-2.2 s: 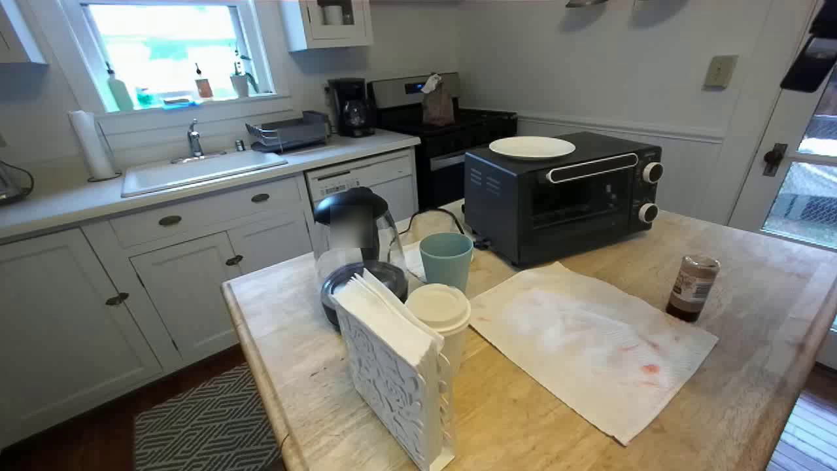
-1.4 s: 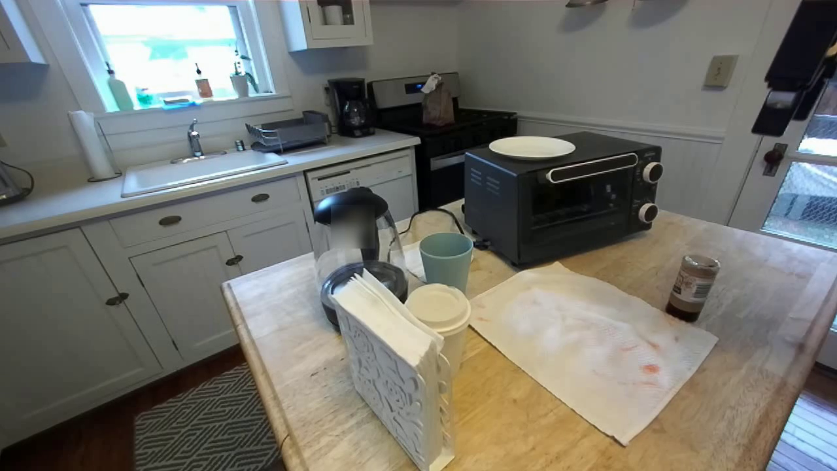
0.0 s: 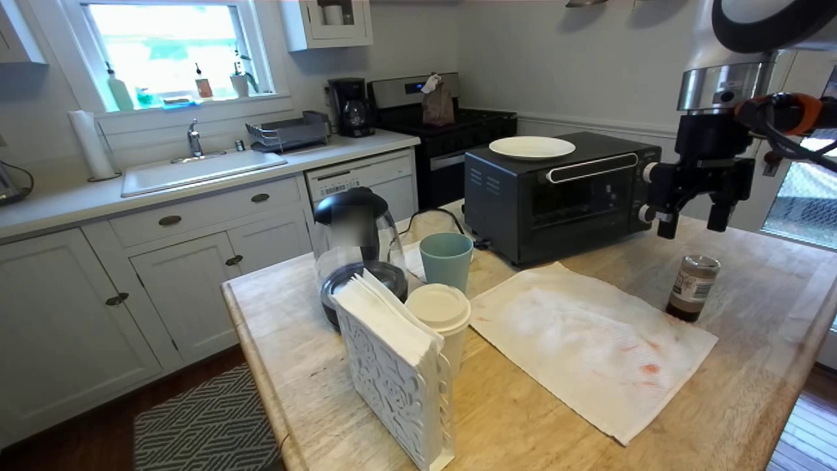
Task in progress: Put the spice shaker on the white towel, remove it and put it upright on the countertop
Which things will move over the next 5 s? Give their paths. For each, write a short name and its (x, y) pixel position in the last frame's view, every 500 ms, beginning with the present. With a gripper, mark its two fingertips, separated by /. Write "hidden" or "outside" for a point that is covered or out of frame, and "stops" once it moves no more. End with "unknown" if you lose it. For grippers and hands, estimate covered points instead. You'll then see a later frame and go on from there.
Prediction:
spice shaker with black lid: (692, 288) (692, 288) (692, 288) (687, 287) (680, 268) (658, 265) (633, 269) (620, 274) stops
gripper: (714, 230)/(668, 237) (723, 250)/(673, 262) (720, 266)/(674, 277) (708, 274)/(681, 280) (700, 256)/(668, 261) (678, 258)/(645, 261) (647, 263)/(615, 262) (641, 269)/(599, 266) (647, 265)/(591, 262) (643, 260)/(594, 257) (633, 264)/(602, 264)

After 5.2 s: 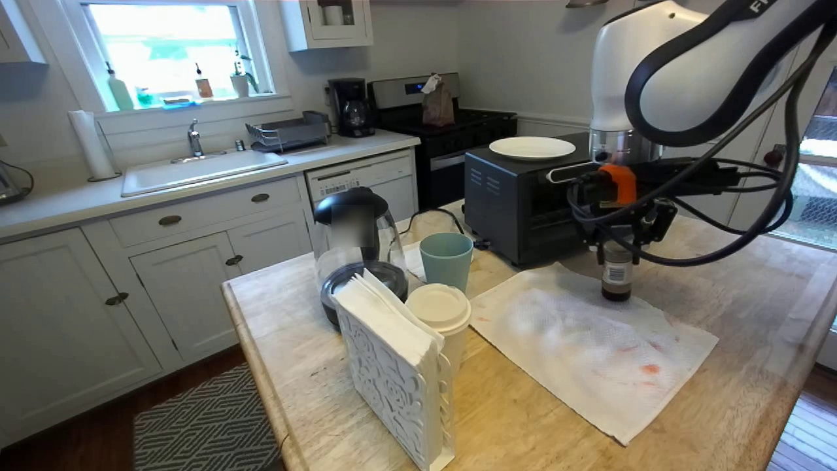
spice shaker with black lid: (617, 270) (612, 272) (606, 274) (601, 277) (596, 279) (579, 304) stops
gripper: (632, 260)/(601, 261) (627, 263)/(595, 262) (625, 261)/(593, 259) (614, 272)/(583, 271) (610, 276)/(580, 275) (621, 274)/(567, 274) (628, 279)/(569, 280) (628, 282)/(569, 278) (638, 293)/(578, 284) (638, 296)/(579, 285) (629, 301)/(574, 288)

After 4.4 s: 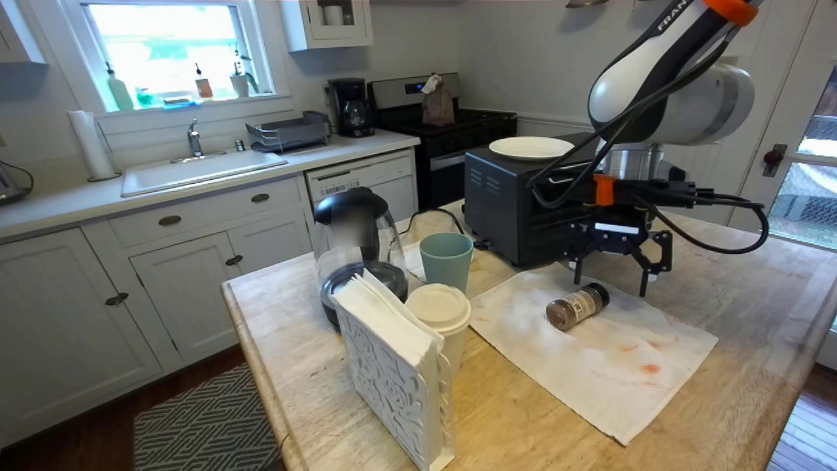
spice shaker with black lid: (578, 306) (578, 306) (579, 308) (579, 311) (581, 311) (581, 311) (592, 290) (614, 268) (633, 258) (650, 252) (668, 251)
gripper: (640, 295)/(581, 284) (632, 300)/(575, 288) (613, 301)/(578, 293) (609, 300)/(579, 292) (617, 300)/(567, 288) (604, 301)/(575, 294) (615, 280)/(586, 273) (638, 252)/(609, 247) (651, 242)/(623, 235) (672, 234)/(644, 227) (696, 228)/(667, 222)

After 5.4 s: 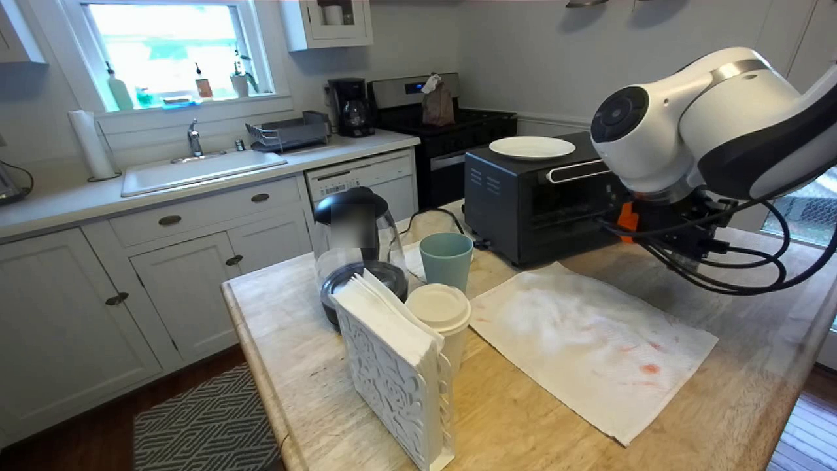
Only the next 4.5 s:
gripper: (708, 226)/(678, 221) (712, 224)/(684, 219) (710, 228)/(682, 222) (709, 227)/(682, 220) (718, 229)/(677, 218) (710, 230)/(660, 219) (714, 221)/(659, 214) (728, 215)/(669, 214) (741, 196)/(678, 201) (747, 215)/(685, 214)

